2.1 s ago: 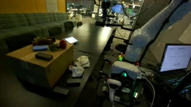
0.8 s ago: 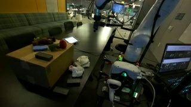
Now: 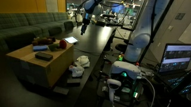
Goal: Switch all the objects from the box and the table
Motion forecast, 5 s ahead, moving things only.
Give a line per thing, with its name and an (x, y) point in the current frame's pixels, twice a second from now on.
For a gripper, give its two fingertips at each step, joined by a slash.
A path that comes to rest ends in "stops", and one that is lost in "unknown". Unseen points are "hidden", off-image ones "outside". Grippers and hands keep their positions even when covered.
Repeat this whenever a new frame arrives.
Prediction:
red and green plush toy: (58, 46) (58, 46) (58, 46) (58, 46) (58, 46) (58, 46) (58, 46) (58, 46) (58, 45) (61, 44) (66, 40)
gripper: (84, 33)/(82, 35) (75, 35)/(73, 37) (69, 37)/(67, 40) (65, 37)/(64, 41) (64, 35)/(62, 38) (64, 33)/(63, 36) (63, 38)/(61, 40) (64, 41)/(63, 44) (63, 41)/(61, 44) (64, 43)/(63, 44) (68, 39)/(68, 39)

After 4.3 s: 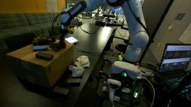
red and green plush toy: (58, 45) (64, 42) (70, 38) (76, 37) (85, 41) (88, 48) (88, 52) (88, 53) (88, 54) stops
gripper: (63, 43)/(62, 45) (67, 41)/(66, 42) (70, 36)/(70, 37) (80, 33)/(80, 34) (88, 39)/(88, 39) (90, 46)/(90, 46) (91, 50)/(90, 51) (91, 50)/(90, 51) (91, 46)/(89, 49) (90, 49)/(88, 52) (88, 55)/(86, 58)

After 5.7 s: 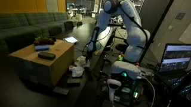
white cloth: (83, 62) (83, 62) (83, 62) (83, 61) (83, 61) (85, 58) (84, 49) (78, 40) (71, 38) (66, 39) (63, 42)
gripper: (88, 59)/(86, 62) (88, 61)/(86, 64) (88, 62)/(86, 65) (87, 62)/(86, 64) (87, 61)/(86, 62) (88, 57)/(88, 57) (87, 47)/(87, 48) (82, 38)/(81, 39) (75, 36)/(75, 37) (70, 37)/(70, 37) (67, 39)/(67, 40)

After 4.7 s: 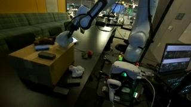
white cloth: (64, 39) (62, 44) (62, 45) (62, 45) (61, 46) stops
gripper: (68, 37)/(68, 38) (66, 42)/(66, 43) (65, 44)/(65, 45) (64, 42)/(63, 44) (65, 35)/(62, 39) (63, 31)/(60, 36) (56, 32)/(54, 37) (53, 34)/(52, 39) (50, 36)/(50, 41) (49, 37)/(49, 42) (50, 39)/(50, 43)

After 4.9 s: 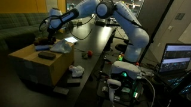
brown plush animal: (45, 41) (45, 41) (45, 40) (44, 38) (48, 33) (58, 29) (69, 29) (81, 36) (90, 44) (92, 51) (90, 55)
gripper: (50, 38)/(49, 43) (50, 40)/(50, 43) (49, 40)/(49, 41) (49, 38)/(49, 39) (51, 32)/(51, 33) (61, 28)/(61, 29) (72, 29)/(72, 30) (84, 36)/(84, 37) (93, 44)/(93, 45) (95, 51)/(95, 51) (93, 55)/(93, 56)

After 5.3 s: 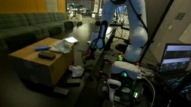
brown plush animal: (88, 58) (85, 60) (84, 61) (84, 62) (84, 62) (84, 62) (84, 62) (84, 62) (84, 62) hidden hidden
gripper: (91, 58)/(91, 58) (88, 60)/(88, 61) (86, 59)/(86, 60) (87, 58)/(86, 60) (87, 57)/(85, 62) (85, 61)/(83, 66) (83, 65)/(80, 70) (83, 68)/(80, 74) (82, 70)/(80, 75) (81, 71)/(78, 76) (80, 70)/(77, 75)

